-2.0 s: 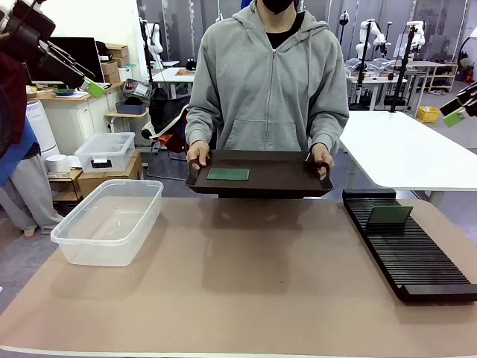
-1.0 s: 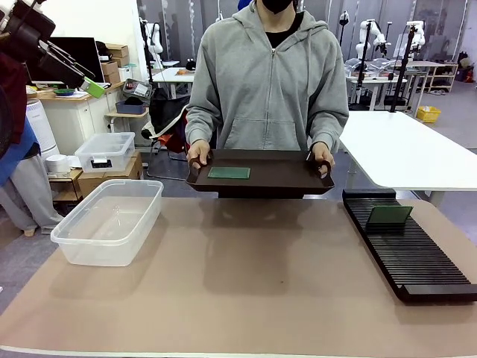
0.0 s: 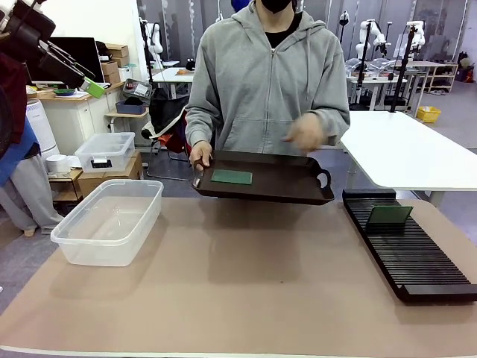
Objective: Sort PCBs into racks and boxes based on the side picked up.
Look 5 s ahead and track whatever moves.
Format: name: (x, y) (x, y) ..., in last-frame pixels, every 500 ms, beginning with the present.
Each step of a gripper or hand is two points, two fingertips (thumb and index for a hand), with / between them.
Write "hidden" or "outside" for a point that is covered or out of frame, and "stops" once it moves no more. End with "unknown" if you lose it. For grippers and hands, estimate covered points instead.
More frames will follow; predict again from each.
green circuit board: (232, 177) (237, 167) (244, 147) (283, 85) (346, 124) (343, 122) (349, 123) (354, 125) stops
dark brown tray: (262, 177) (267, 167) (266, 167) (247, 166) (231, 168) (234, 170) (243, 168) (248, 169) stops
hand on the left: (207, 166)/(200, 169) (212, 160)/(204, 164) (211, 160)/(203, 164) (196, 158)/(187, 161) (181, 159)/(173, 162) (182, 160)/(173, 164) (191, 160)/(183, 163) (197, 159)/(189, 162) stops
hand on the right: (285, 139)/(295, 148) (244, 162)/(240, 169) (250, 145)/(245, 150) (293, 86)/(286, 88) (347, 118)/(341, 128) (340, 117)/(341, 126) (344, 117)/(347, 126) (350, 118)/(351, 127) stops
robot's right gripper: outside outside outside outside outside outside (471, 100)/(474, 106) (431, 111)/(437, 94) (406, 122)/(413, 94) (402, 125)/(409, 95) (385, 136)/(391, 104)

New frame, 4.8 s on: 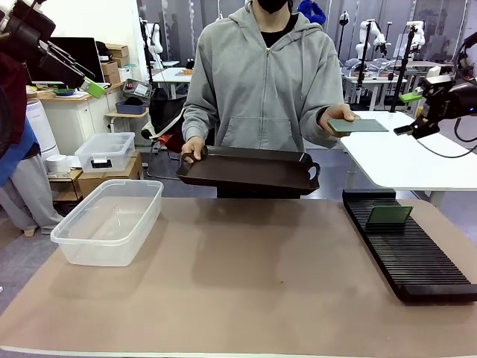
dark brown tray: (249, 169) (247, 170) (247, 172) (248, 172) (248, 172) (248, 173) (247, 174) (247, 175) (247, 175) (245, 175) (240, 175)
hand on the left: (198, 158)/(189, 162) (198, 159)/(189, 162) (197, 159)/(189, 163) (198, 159)/(189, 163) (198, 160)/(190, 163) (198, 160)/(190, 163) (198, 160)/(189, 164) (197, 161)/(189, 165) (197, 162)/(189, 165) (195, 161)/(186, 164) (189, 162)/(180, 166)
hand on the right: (353, 119)/(354, 127) (352, 119)/(353, 127) (351, 119)/(352, 127) (352, 119)/(353, 127) (353, 119)/(353, 127) (353, 119)/(353, 128) (354, 117)/(353, 125) (354, 119)/(353, 128) (355, 119)/(353, 128) (354, 116)/(354, 126) (343, 118)/(343, 142)
robot's right gripper: (395, 131)/(401, 101) (377, 134)/(382, 101) (364, 128)/(371, 95) (365, 129)/(372, 95) (364, 127)/(372, 93) (361, 126)/(367, 101) (365, 123)/(366, 114) (367, 124)/(367, 123) stops

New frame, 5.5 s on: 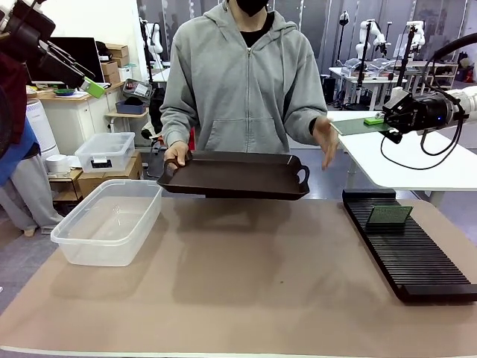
green circuit board: (361, 126) (368, 127) (399, 133) (424, 139) (429, 146) (433, 172) (438, 188) (437, 188) (430, 191) (423, 196) (417, 201)
dark brown tray: (234, 175) (248, 169) (253, 169) (257, 169) stops
hand on the left: (182, 164)/(173, 168) (193, 162)/(185, 166) (199, 162)/(190, 166) (202, 162)/(195, 166) stops
hand on the right: (329, 121)/(327, 163) (302, 166)/(312, 172) (307, 166)/(316, 171) (310, 167)/(319, 171) stops
robot's right gripper: (367, 124)/(367, 123) (372, 122)/(372, 121) (408, 119)/(408, 119) (436, 137)/(437, 137) (437, 138)/(437, 138) (438, 172)/(438, 172) (445, 181)/(445, 181) (444, 182)/(445, 182) (437, 186)/(437, 187) (426, 192)/(427, 192) (423, 196)/(423, 196)

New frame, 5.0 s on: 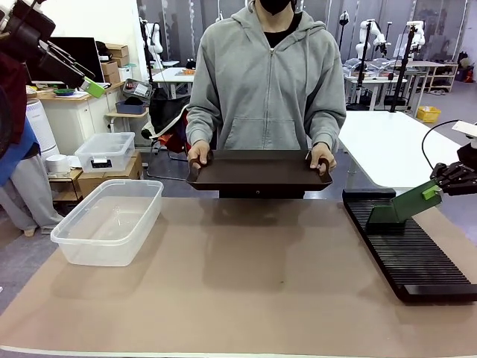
green circuit board: (417, 201) (412, 208) (411, 214) (408, 218) (408, 219) (406, 221) (404, 223) (401, 226) (400, 229) stops
robot's right gripper: (423, 196)/(423, 196) (419, 202)/(420, 202) (419, 209)/(419, 210) (415, 214)/(415, 214) (415, 214)/(415, 214) (415, 218)/(416, 218) (413, 222)/(413, 222) (409, 223)/(410, 224) (408, 227)/(408, 227) stops

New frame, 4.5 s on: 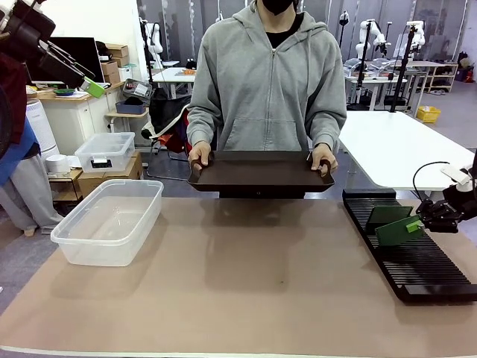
robot's right gripper: (407, 228)/(407, 229) (408, 230)/(408, 230) (408, 230)/(416, 238) (410, 223)/(427, 240) (416, 214)/(434, 232) (417, 211)/(435, 230) (418, 210)/(435, 229) (426, 180)/(441, 194) (437, 142)/(450, 155) (455, 111)/(461, 123) (469, 100)/(474, 111)

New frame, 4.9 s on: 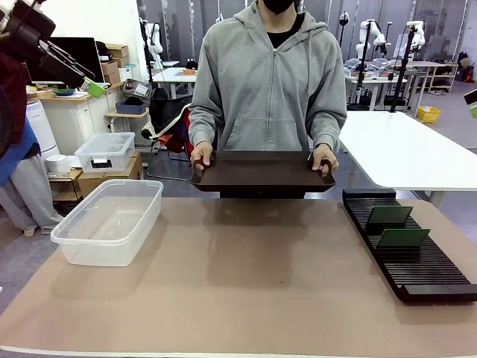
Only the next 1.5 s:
robot's right gripper: (467, 101)/(472, 112) (476, 99)/outside stops

